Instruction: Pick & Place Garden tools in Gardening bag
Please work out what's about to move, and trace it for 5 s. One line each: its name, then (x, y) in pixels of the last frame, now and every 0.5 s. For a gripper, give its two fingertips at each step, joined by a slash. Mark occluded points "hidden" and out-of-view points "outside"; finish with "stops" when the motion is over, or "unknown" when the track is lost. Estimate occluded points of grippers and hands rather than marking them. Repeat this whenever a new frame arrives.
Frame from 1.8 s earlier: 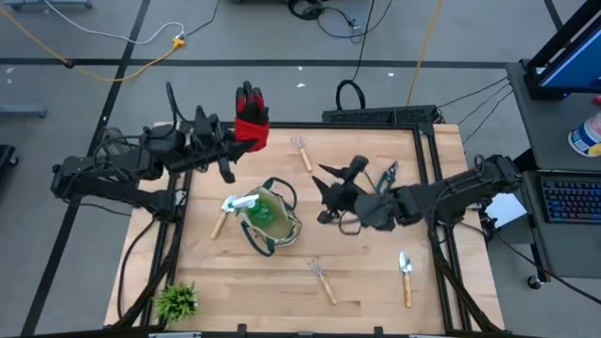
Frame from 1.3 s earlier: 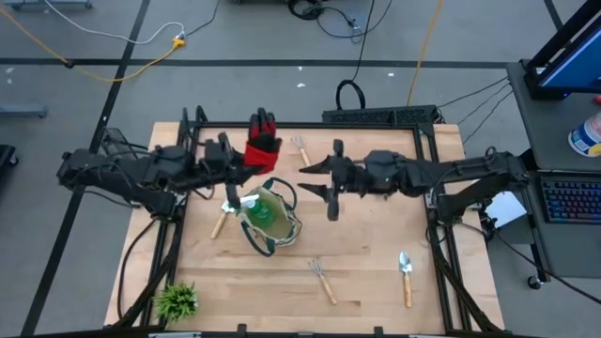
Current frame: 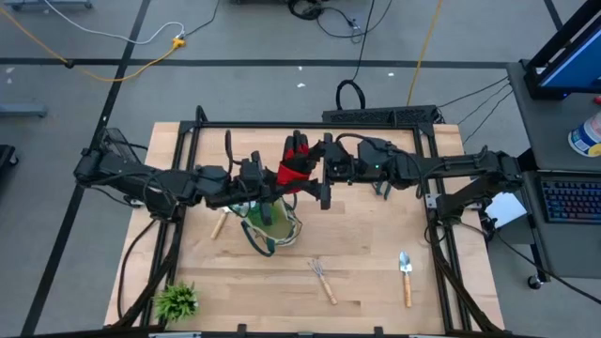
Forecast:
red and black gardening gloves: (295, 162) (295, 164) (295, 166) (294, 170) (290, 181) (274, 202) (269, 212) (270, 215) stops
robot's left gripper: (297, 178)/(297, 182) (297, 179)/(297, 183) (296, 179)/(297, 183) (282, 175)/(287, 195) (242, 172)/(244, 195) (227, 167)/(228, 190) stops
robot's right gripper: (288, 178)/(291, 155) (288, 173)/(290, 153) (289, 168)/(289, 165) (290, 172)/(290, 169) (284, 183)/(285, 180) (266, 200)/(266, 198) (262, 215)/(262, 213) (265, 217)/(265, 214) (266, 218)/(266, 207) (266, 224)/(266, 210) (266, 226)/(266, 207)

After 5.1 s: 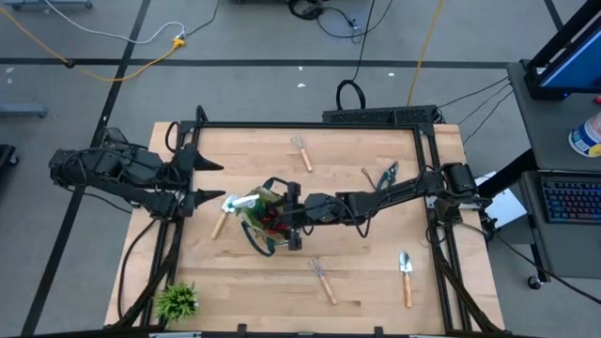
robot's left gripper: (225, 168)/(226, 192) (225, 168)/(226, 192) (225, 168)/(226, 192) (225, 168)/(226, 192) (225, 168)/(226, 192) (224, 169)/(226, 192) (224, 169)/(226, 192) (224, 169)/(226, 191) (224, 166)/(227, 188) (218, 167)/(225, 185) (213, 182)/(225, 196)
robot's right gripper: (266, 226)/(266, 206) (265, 225)/(267, 203) (265, 226)/(267, 204) (278, 200)/(285, 180) (304, 175)/(311, 162) (323, 166)/(324, 165) (336, 170)/(336, 170) (349, 170)/(349, 170) (356, 172)/(356, 172) (359, 177)/(359, 177) (361, 178)/(361, 178)

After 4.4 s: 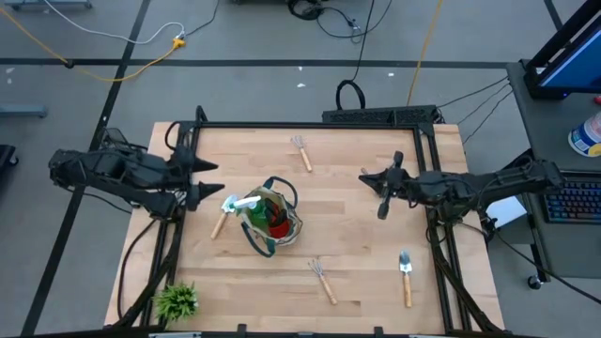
robot's left gripper: (220, 166)/(225, 185) (213, 178)/(224, 192) (207, 188)/(221, 201) (204, 181)/(219, 193) (198, 181)/(215, 192) (194, 184)/(212, 196) (194, 188)/(212, 200) (194, 195)/(209, 210) (195, 204)/(211, 219) (198, 212)/(212, 227) (201, 214)/(215, 229)

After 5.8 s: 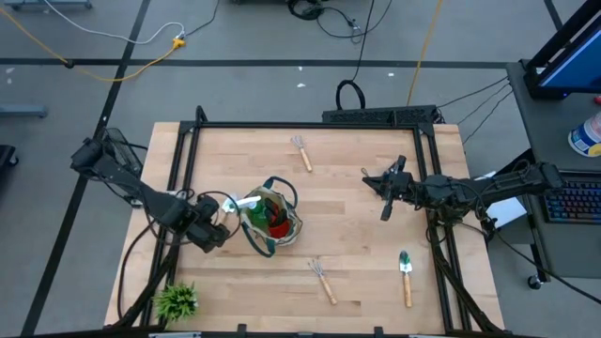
trowel with wooden handle: (224, 215) (224, 215) (224, 215) (224, 215) (226, 216) (226, 219) (219, 222) (211, 218) (208, 196) (216, 172) (235, 160)
robot's left gripper: (205, 218)/(221, 230) (206, 220)/(223, 231) (205, 223)/(223, 231) (208, 227)/(225, 235) (216, 230)/(219, 232) (215, 237)/(218, 239) (202, 240)/(205, 242) (191, 237)/(195, 239) (186, 215)/(189, 217) (203, 191)/(207, 193) (230, 181)/(232, 183)

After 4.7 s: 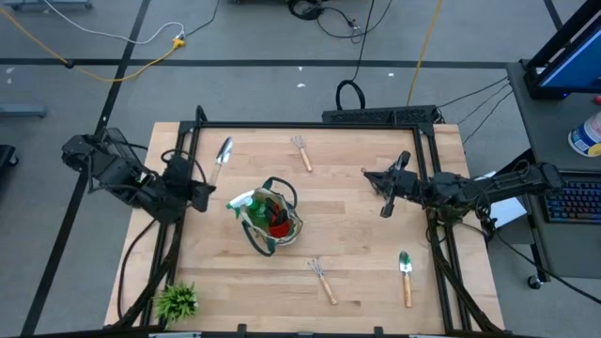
trowel with wooden handle: (221, 163) (242, 159) (267, 162) (288, 166) (296, 168) (301, 174) (308, 181) (315, 188) (318, 192) stops
robot's left gripper: (212, 186)/(215, 187) (237, 182)/(238, 184) (260, 183)/(261, 184) (289, 191)/(291, 190) (292, 187)/(293, 185) (303, 200)/(304, 199) (305, 203)/(307, 201) (309, 210)/(311, 208) stops
robot's right gripper: (364, 173)/(364, 173) (361, 169)/(361, 169) (355, 174)/(355, 174) (334, 187)/(334, 187) (323, 192)/(323, 192) (315, 205)/(317, 197) (311, 208)/(312, 198) (306, 207)/(307, 198) (306, 200)/(307, 194) stops

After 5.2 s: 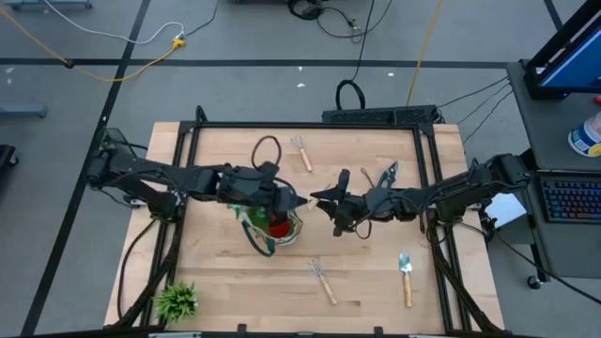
trowel with wooden handle: (319, 195) (318, 195) (317, 195) (298, 203) (278, 210) (278, 213) (279, 216) (279, 218) stops
robot's left gripper: (302, 199)/(308, 200) (271, 179)/(278, 185) (245, 171)/(252, 179) (239, 178)/(245, 187) stops
robot's right gripper: (309, 199)/(310, 195) (308, 214)/(308, 209) (303, 203)/(303, 198) (276, 206)/(276, 201) (268, 216)/(268, 211) (271, 218)/(270, 214) (272, 221)/(272, 216) (274, 222)/(274, 217) (276, 225)/(276, 217) (279, 218)/(278, 204) (309, 202)/(311, 188)

